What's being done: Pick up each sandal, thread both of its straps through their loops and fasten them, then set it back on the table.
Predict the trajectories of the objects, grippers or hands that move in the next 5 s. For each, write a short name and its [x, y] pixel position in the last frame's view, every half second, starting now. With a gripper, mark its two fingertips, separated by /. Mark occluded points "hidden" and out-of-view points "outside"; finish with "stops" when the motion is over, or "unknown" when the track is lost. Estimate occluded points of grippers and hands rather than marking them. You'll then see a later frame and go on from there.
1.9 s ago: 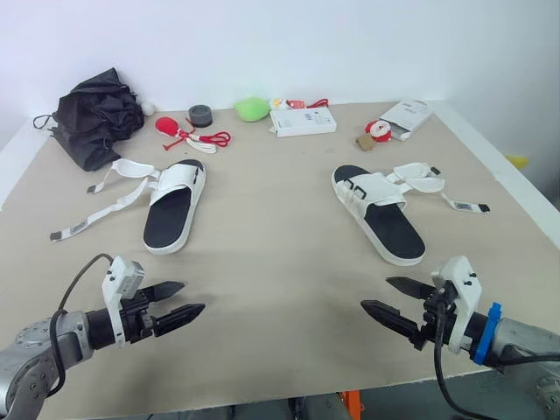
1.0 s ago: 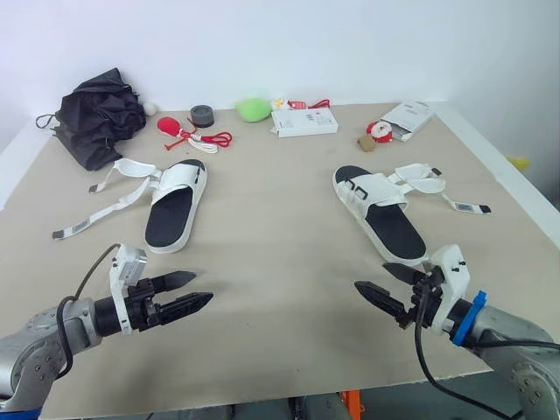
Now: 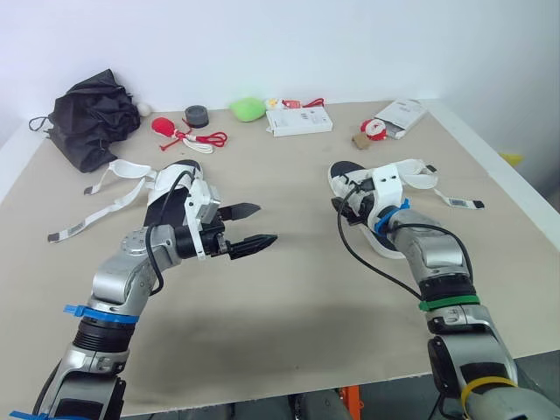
white sandal with black insole: [377, 207] [354, 216] [331, 226] [299, 254] stops
left gripper: [261, 207]/[277, 236] [246, 204]/[262, 232] [232, 200]/[246, 228] [237, 232]/[238, 267] [242, 252]/[244, 261] [251, 262]/[256, 259] [254, 263]/[259, 261] [255, 267]/[260, 266] stops
right gripper: [355, 191]/[333, 201] [337, 210]/[319, 217] [318, 228]/[306, 234] [293, 271]/[284, 280] [296, 270]/[288, 279] [296, 270]/[288, 279] [296, 270]/[288, 278] [313, 259]/[308, 290] [333, 209]/[330, 231] [293, 205]/[284, 220] [273, 182]/[266, 191]

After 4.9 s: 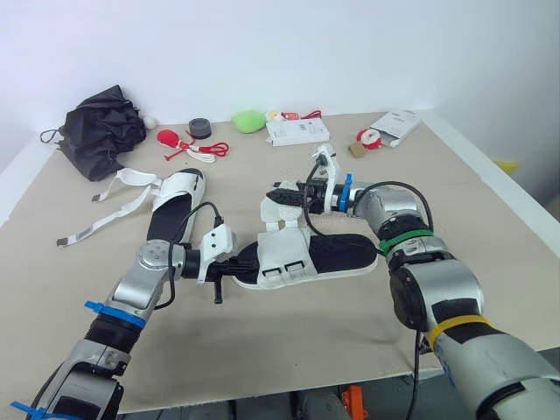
white sandal with black insole: [301, 254] [301, 254] [302, 254] [303, 255] [304, 257] [308, 264] [313, 270] [315, 275] [318, 277] [313, 266] [312, 263]
right gripper: [274, 185]/[266, 194] [270, 170]/[265, 176] [267, 167]/[265, 169] [270, 189]/[265, 193] [276, 214]/[269, 220] [283, 219]/[279, 224] [289, 224]/[289, 229] [321, 213]/[324, 248] [385, 285]/[360, 359] [331, 306]/[332, 346] [329, 322]/[326, 363]

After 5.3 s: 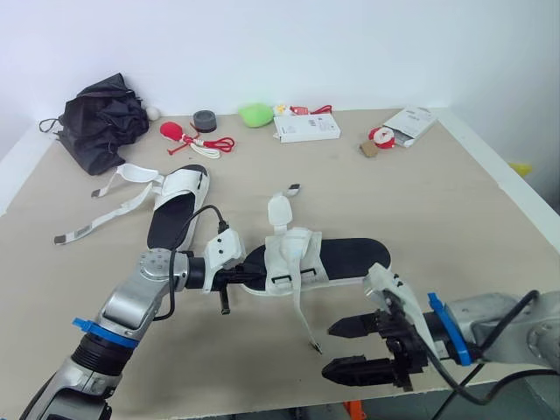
white sandal with black insole: [312, 262] [315, 262] [315, 261] [316, 259] [318, 255] [317, 255] [318, 256] [319, 256] [320, 258] [323, 268] [328, 283]
left gripper: [259, 276]/[264, 276] [263, 275]/[268, 273] [264, 275]/[269, 273] [266, 271]/[271, 270] [270, 267]/[275, 265] stops
right gripper: [327, 332]/[322, 373] [310, 327]/[293, 356] [308, 318]/[299, 332] [298, 286]/[295, 289] [300, 230]/[297, 233] [295, 251]/[292, 254] [296, 258]/[293, 260] [299, 252]/[296, 254] [296, 251]/[294, 253] [294, 263]/[292, 265] [293, 274]/[290, 276]

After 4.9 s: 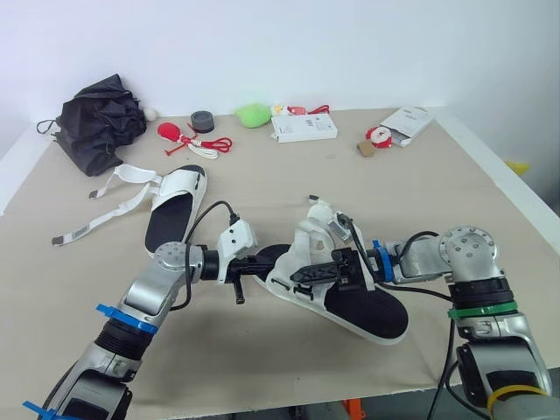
white sandal with black insole: [328, 283] [327, 283] [318, 297] [322, 301] [323, 299] [323, 299] [327, 300] [327, 288] [325, 264] [326, 260] [328, 260]
right gripper: [292, 276]/[290, 277] [294, 268]/[291, 270] [280, 277]/[277, 279] [278, 288]/[276, 290] [311, 307]/[302, 322] [313, 310]/[305, 328] [319, 349]/[311, 374] [326, 339]/[317, 366] [341, 302]/[331, 324] [338, 294]/[329, 310] [319, 289]/[310, 300]

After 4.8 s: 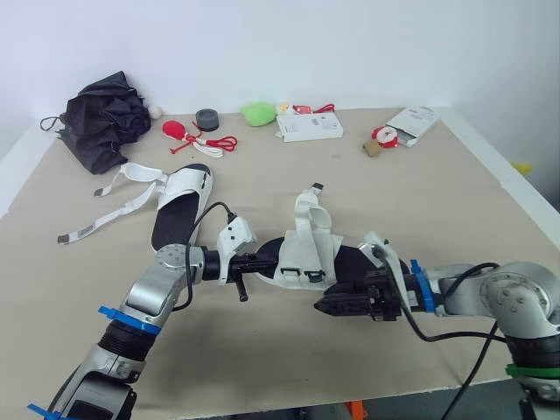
white sandal with black insole: [328, 262] [327, 257] [324, 252] [321, 248] [320, 247] [323, 260] [325, 271] [328, 274] [330, 273] [328, 262] [329, 258]
right gripper: [323, 293]/[314, 305] [313, 283]/[304, 292] [313, 269]/[306, 277] [313, 262]/[308, 267] [312, 264]/[310, 267] [308, 287]/[305, 290] [304, 312]/[301, 316] [309, 310]/[306, 314] [315, 311]/[312, 316] [322, 322]/[320, 327] [317, 273]/[315, 277]

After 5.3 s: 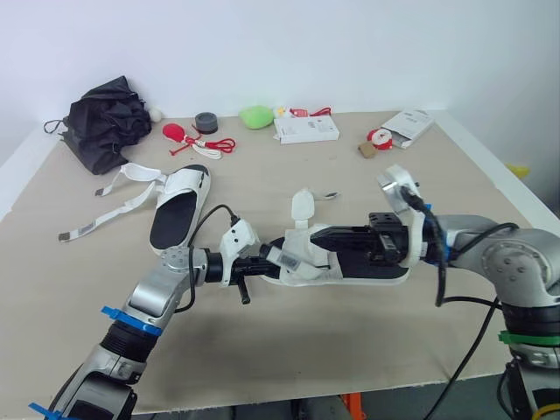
right gripper: [312, 234]/[310, 238] [307, 230]/[303, 241] [292, 233]/[287, 255] [281, 241]/[278, 260] [274, 242]/[274, 254] [287, 226]/[285, 230] [320, 191]/[318, 193] [326, 204]/[323, 207] [324, 218]/[322, 221] [329, 209]/[327, 212] [334, 183]/[332, 186]

